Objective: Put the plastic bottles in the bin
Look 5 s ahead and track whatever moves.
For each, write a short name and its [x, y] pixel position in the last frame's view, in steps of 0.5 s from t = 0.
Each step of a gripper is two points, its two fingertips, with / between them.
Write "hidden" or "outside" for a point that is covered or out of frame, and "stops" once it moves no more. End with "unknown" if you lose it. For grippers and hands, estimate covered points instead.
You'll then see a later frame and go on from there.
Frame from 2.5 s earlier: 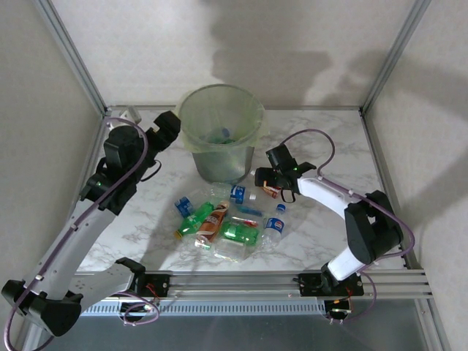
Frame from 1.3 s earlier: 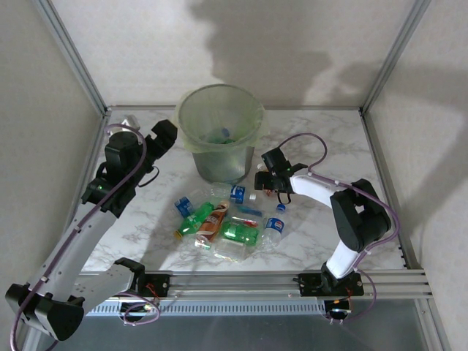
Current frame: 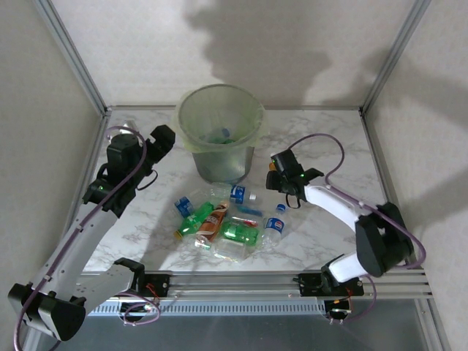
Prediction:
amber tea bottle with red label: [276, 175] [286, 127] [258, 97] [238, 101] [236, 114] [234, 127] stops
brown coffee bottle: [213, 222] [213, 222] [213, 222] [213, 222] [213, 222] [213, 222] [213, 222] [212, 221] [211, 219] [210, 218] [225, 202]
clear bottle with blue label and white cap: [189, 204] [189, 204] [189, 204] [189, 204] [189, 204] [189, 204] [187, 203] [187, 202] [185, 199] [182, 195] [182, 196]
robot's left gripper: [153, 146]/[168, 130] [150, 159]/[166, 143] [157, 168]/[173, 154] [168, 177]/[184, 165] [175, 186]/[192, 176] [196, 207]/[215, 202] [203, 223]/[224, 224] [201, 227]/[221, 229] [202, 227]/[220, 229] [203, 226]/[218, 228] [214, 212]/[228, 215]
robot's right gripper: [273, 181]/[288, 184] [281, 139]/[297, 144] [250, 105]/[267, 109] [215, 113]/[238, 114] [218, 112]/[243, 114] [247, 126]/[272, 130] [256, 135]/[281, 140] [257, 139]/[281, 144] [260, 140]/[284, 145] [263, 140]/[287, 146] [261, 139]/[283, 145]

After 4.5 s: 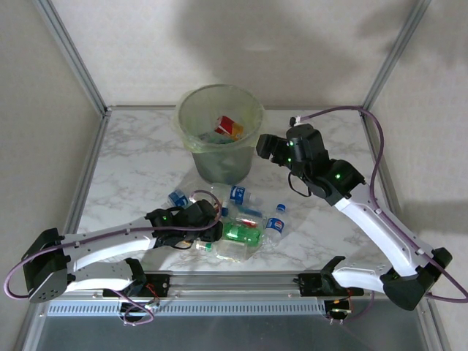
brown coffee bottle: [210, 218] [225, 202] [227, 186] [227, 180] [224, 181] [228, 179] [231, 178] [231, 136] [221, 111] [221, 135] [222, 140]
robot's left gripper: [203, 226]/[218, 228] [214, 212]/[229, 215] [216, 197]/[230, 201] [216, 192]/[230, 197] [215, 190]/[228, 194] [215, 190]/[228, 195] [208, 183]/[230, 190] [175, 159]/[200, 154] [151, 161]/[174, 145] [141, 178]/[163, 160] [147, 199]/[164, 182]
robot's right gripper: [263, 140]/[287, 146] [261, 139]/[283, 145] [244, 147]/[262, 152] [236, 155]/[250, 161] [227, 159]/[239, 163] [227, 160]/[235, 163] [229, 156]/[236, 158] [240, 102]/[247, 105] [226, 84]/[234, 88] [216, 84]/[229, 92] [235, 97]/[250, 104]

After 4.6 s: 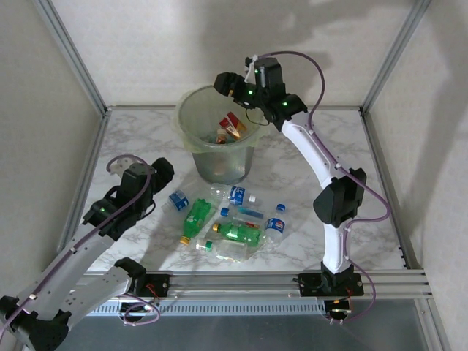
Pepsi bottle with blue cap: [274, 227] [274, 227] [274, 227] [274, 227] [274, 227] [275, 228] [276, 213] [274, 191] [270, 172] [265, 153] [262, 152]
robot's left gripper: [142, 182]/[163, 163] [149, 202]/[164, 185] [154, 201]/[168, 185] [157, 202]/[170, 187] [156, 199]/[169, 185] [156, 198]/[169, 184] [155, 188]/[168, 174] [153, 147]/[168, 135] [214, 151]/[224, 148] [245, 165]/[253, 165] [258, 168]/[263, 170]
robot's right gripper: [216, 83]/[230, 91] [241, 104]/[256, 110] [271, 168]/[292, 176] [276, 196]/[295, 205] [271, 211]/[288, 219] [272, 216]/[286, 223] [274, 206]/[286, 212] [280, 164]/[290, 170] [274, 146]/[282, 150] [264, 135]/[269, 137] [261, 134]/[265, 136]

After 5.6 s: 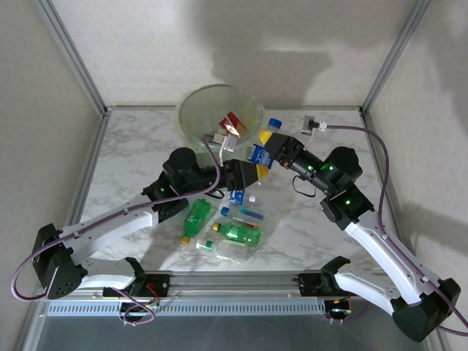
Pepsi bottle with blue cap: [262, 152] [257, 143] [233, 129] [210, 116] [211, 140] stops
robot's left gripper: [264, 168]/[267, 170] [255, 158]/[262, 160] [212, 106]/[226, 102] [202, 120]/[222, 117] [192, 111]/[215, 106] [142, 130]/[164, 118] [150, 185]/[170, 174] [160, 191]/[181, 182] [163, 195]/[184, 187] [169, 203]/[191, 196] [171, 204]/[194, 197]
robot's right gripper: [261, 134]/[264, 137] [268, 127]/[279, 135] [285, 136]/[301, 149] [291, 140]/[308, 153] [290, 140]/[308, 154] [278, 153]/[297, 165] [273, 167]/[293, 179] [272, 170]/[291, 182] stops

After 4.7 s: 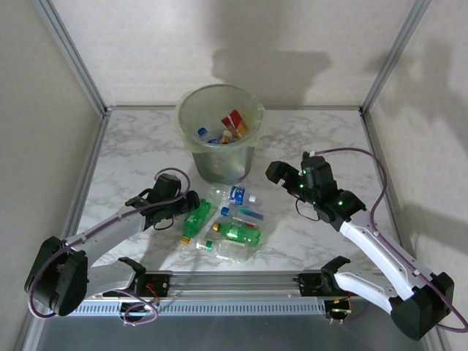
clear bottle with blue label and white cap: [183, 197] [184, 197] [184, 197] [184, 196] [179, 187] [159, 148] [170, 115] [210, 109] [232, 115] [231, 139] [231, 139]
robot's left gripper: [173, 207]/[194, 200] [171, 197]/[193, 191] [171, 196]/[192, 191] [173, 196]/[191, 191] [170, 192]/[186, 187] [144, 161]/[161, 153] [170, 101]/[184, 90] [213, 106]/[226, 97] [220, 105]/[236, 92] [212, 98]/[229, 86] [180, 117]/[198, 109]
robot's right gripper: [270, 169]/[289, 181] [270, 171]/[289, 183] [271, 171]/[290, 184] [271, 172]/[290, 184] [271, 172]/[290, 184] [271, 170]/[290, 182] [272, 169]/[290, 181] [273, 171]/[291, 184] [274, 171]/[292, 183] [274, 173]/[293, 185] [265, 180]/[285, 190]

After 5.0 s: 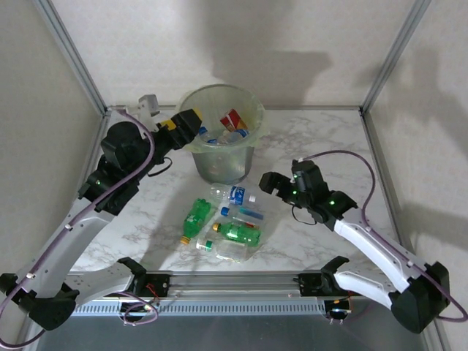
clear bottle with blue label and white cap: [233, 194] [233, 194] [233, 194] [233, 194] [233, 194] [234, 194] [247, 196] [254, 197] stops
robot's left gripper: [180, 118]/[198, 111] [182, 147]/[197, 140] [177, 175]/[189, 166] [177, 182]/[189, 172] [177, 186]/[188, 177] [175, 187]/[187, 177] [174, 186]/[186, 176] [174, 185]/[185, 175] [172, 185]/[184, 174] [172, 187]/[183, 176] [172, 189]/[183, 177]
robot's right gripper: [263, 182]/[284, 191] [245, 195]/[264, 197] [242, 199]/[263, 198] [232, 197]/[254, 193] [229, 193]/[252, 188] [230, 192]/[253, 188] [247, 200]/[270, 198] [253, 199]/[278, 198] [247, 199]/[270, 195] [245, 198]/[267, 194] [248, 201]/[266, 199]

